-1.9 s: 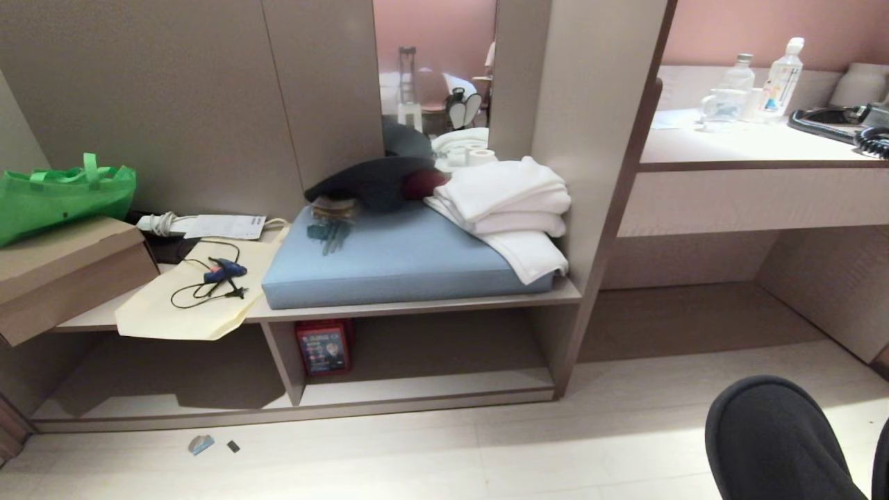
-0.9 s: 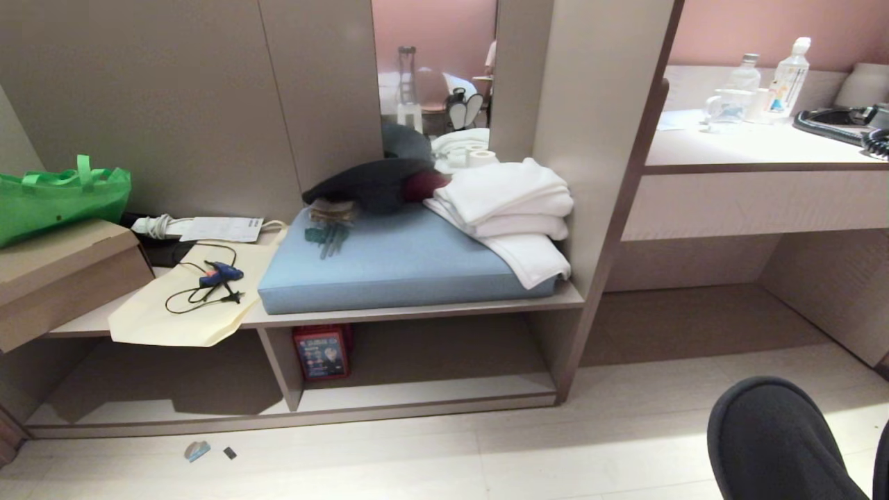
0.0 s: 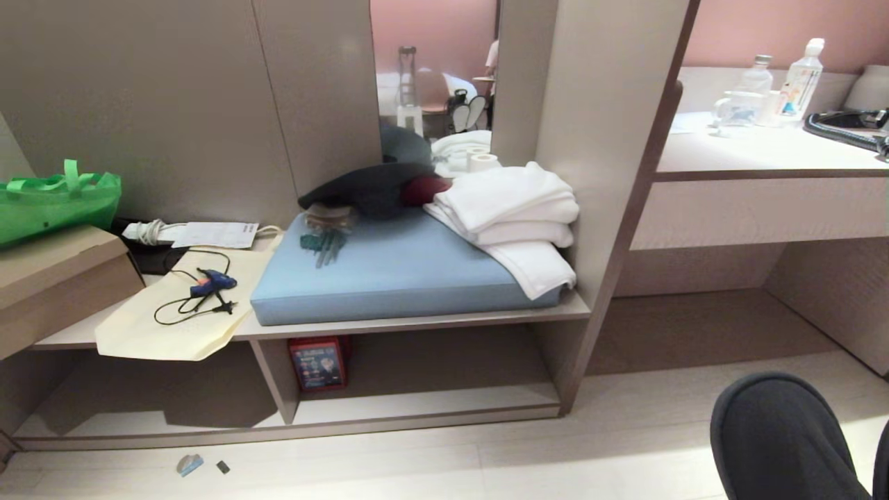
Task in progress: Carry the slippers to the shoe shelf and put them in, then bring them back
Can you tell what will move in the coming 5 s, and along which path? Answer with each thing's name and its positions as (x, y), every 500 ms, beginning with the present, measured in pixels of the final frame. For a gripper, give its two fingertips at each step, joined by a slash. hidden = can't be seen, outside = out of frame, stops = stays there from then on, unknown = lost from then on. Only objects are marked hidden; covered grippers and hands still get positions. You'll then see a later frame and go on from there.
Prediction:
black slipper: (795, 481) (795, 481) (795, 481) (796, 479) (805, 475) (812, 472) (815, 471) (817, 470) (816, 470) (797, 454) (735, 437)
black slipper: (883, 478) (883, 478) (883, 478) (883, 476) (884, 472) (886, 469) (886, 468) (886, 467) (886, 466) (882, 444) (831, 422)
robot's right gripper: outside outside outside outside outside outside outside outside outside outside (807, 443)/(809, 442)

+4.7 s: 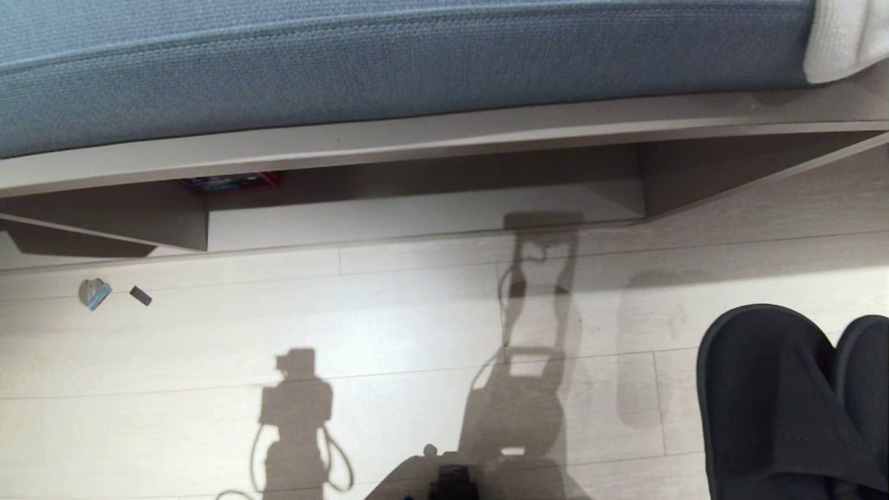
black slipper: (783, 442) (692, 433) (656, 382) (632, 310) (627, 225) (603, 168) (587, 140) (578, 122) (570, 109) (567, 105) (562, 105)
black slipper: (879, 428) (788, 416) (746, 370) (723, 307) (719, 229) (688, 177) (667, 149) (658, 128) (647, 115) (644, 111) (640, 108)
robot's right gripper: (864, 478)/(866, 477) (762, 433)/(763, 431) (697, 372)/(699, 371) (702, 279)/(704, 278) (690, 223)/(692, 223) (660, 161)/(662, 160) (637, 137)/(639, 137) (633, 106)/(635, 106) (620, 85)/(622, 84) (604, 88)/(606, 87) (594, 93)/(596, 92)

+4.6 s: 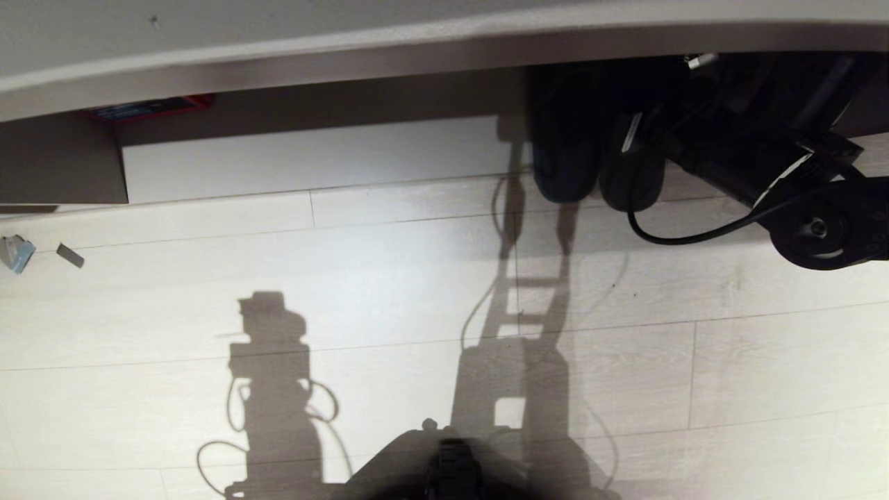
black slipper: (567, 104) (561, 105) (557, 107) (554, 111) (555, 110) (559, 106) (568, 104) (583, 107) (596, 106) (604, 104) (607, 104)
black slipper: (643, 110) (640, 107) (638, 107) (635, 110) (635, 108) (638, 102) (646, 99) (658, 102) (672, 100) (677, 99) (680, 99)
robot's right gripper: (601, 92)/(603, 91) (593, 89)/(594, 88) (582, 94)/(584, 93) (582, 96)/(584, 96) (580, 95)/(587, 91) (568, 99)/(599, 82) (568, 103)/(610, 80) (573, 110)/(623, 83) (578, 103)/(638, 75) (573, 100)/(641, 72) (579, 81)/(658, 56)

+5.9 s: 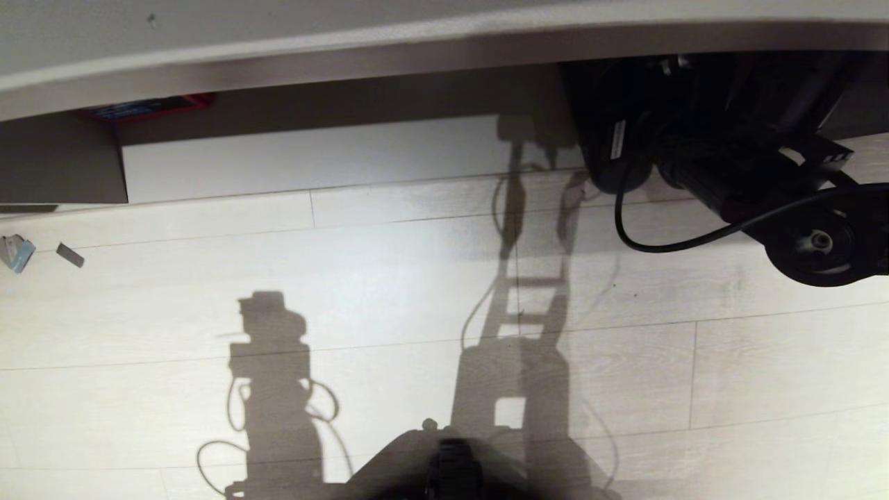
robot's right gripper: (581, 104)/(664, 81) (594, 91)/(682, 68) (605, 101)/(695, 77) (618, 123)/(711, 93) (611, 169)/(695, 131) (652, 213)/(738, 168) (731, 297)/(806, 244) (855, 383)/outside outside outside outside

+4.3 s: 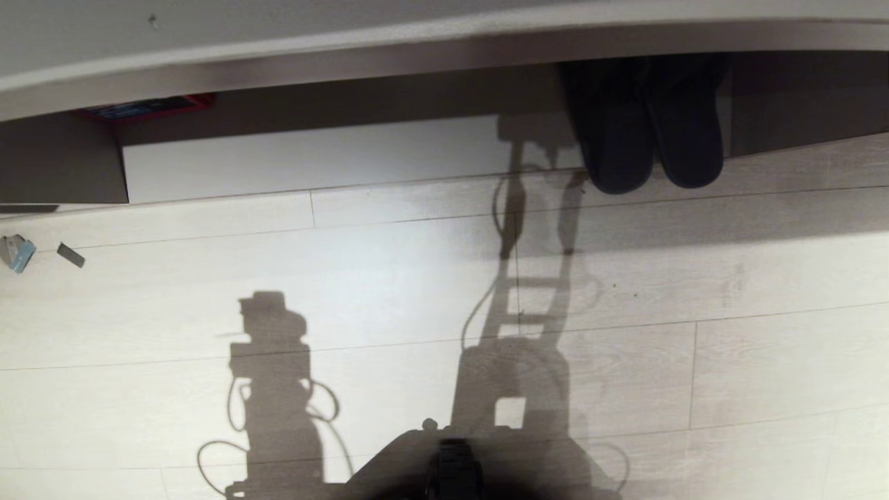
black slipper: (610, 104) (610, 104) (596, 118) (573, 147) (553, 176) (540, 204) (531, 229) (523, 252) (517, 274) (511, 294) (507, 314)
black slipper: (683, 99) (683, 99) (665, 112) (633, 143) (606, 172) (586, 200) (572, 225) (560, 247) (552, 268) (544, 289) (538, 309)

